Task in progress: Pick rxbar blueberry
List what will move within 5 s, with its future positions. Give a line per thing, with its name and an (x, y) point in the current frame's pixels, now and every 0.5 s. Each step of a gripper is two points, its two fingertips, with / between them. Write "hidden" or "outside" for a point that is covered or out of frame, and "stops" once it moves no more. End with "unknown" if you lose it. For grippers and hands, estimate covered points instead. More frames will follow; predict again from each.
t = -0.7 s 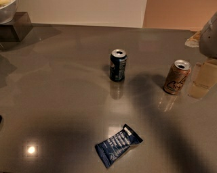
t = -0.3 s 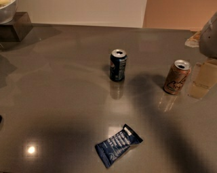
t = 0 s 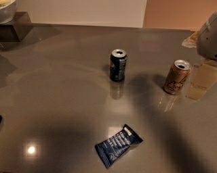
blue rxbar blueberry bar: (118, 145) (118, 145) (118, 145) (118, 145) (118, 145) (118, 145) (118, 145) (118, 145) (119, 144) (120, 141) (123, 133)
robot gripper: (183, 45)/(191, 99) (164, 54)/(175, 112) (146, 66)/(163, 127) (131, 79)/(155, 142) (119, 93)/(150, 158) (115, 100)/(148, 164) (112, 107)/(146, 170) (110, 121)/(132, 160) (113, 128)/(127, 151) (116, 130)/(126, 146) (122, 125)/(129, 135)

